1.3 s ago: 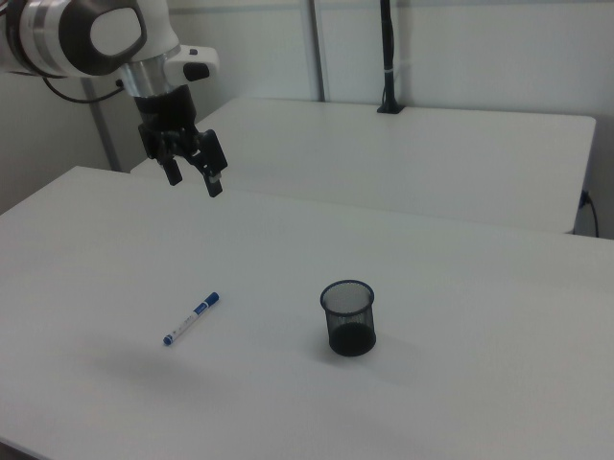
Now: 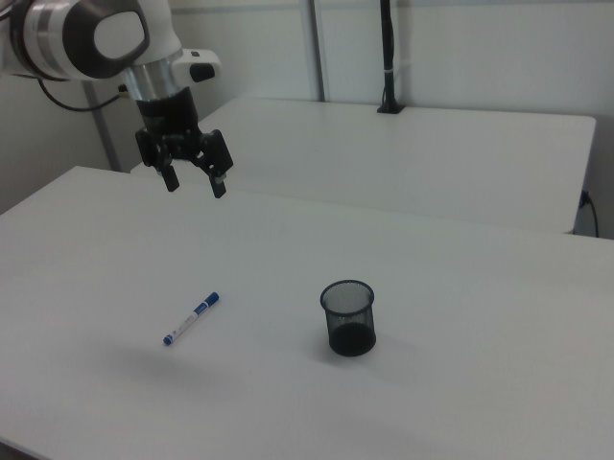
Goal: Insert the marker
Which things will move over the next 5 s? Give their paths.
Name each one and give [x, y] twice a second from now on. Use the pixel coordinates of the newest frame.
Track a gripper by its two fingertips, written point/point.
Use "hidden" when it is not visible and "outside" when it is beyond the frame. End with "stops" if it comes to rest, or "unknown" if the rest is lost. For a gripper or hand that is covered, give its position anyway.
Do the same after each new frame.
blue and white marker: [192, 319] [192, 319] [192, 319] [192, 319] [201, 307] [225, 276] [250, 245] [302, 240] [351, 262] [350, 290] [349, 317]
gripper: [220, 194]/[177, 189] [204, 239]/[163, 238] [216, 285]/[181, 284] [222, 297]/[192, 294] [222, 306]/[204, 302] [225, 298]/[217, 297] [257, 235]/[250, 233] [338, 190]/[329, 188] [373, 225]/[363, 223] [373, 245]/[363, 243] [380, 233]/[358, 226]

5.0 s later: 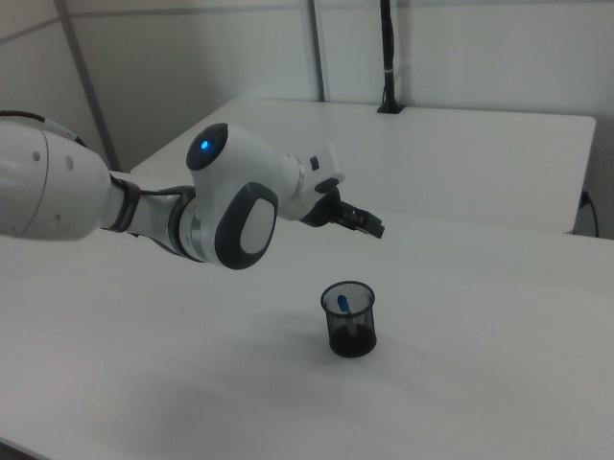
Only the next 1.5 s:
gripper: [381, 231]/[357, 223] [352, 213]/[317, 201] [274, 196]/[242, 181] [255, 188]/[218, 177]

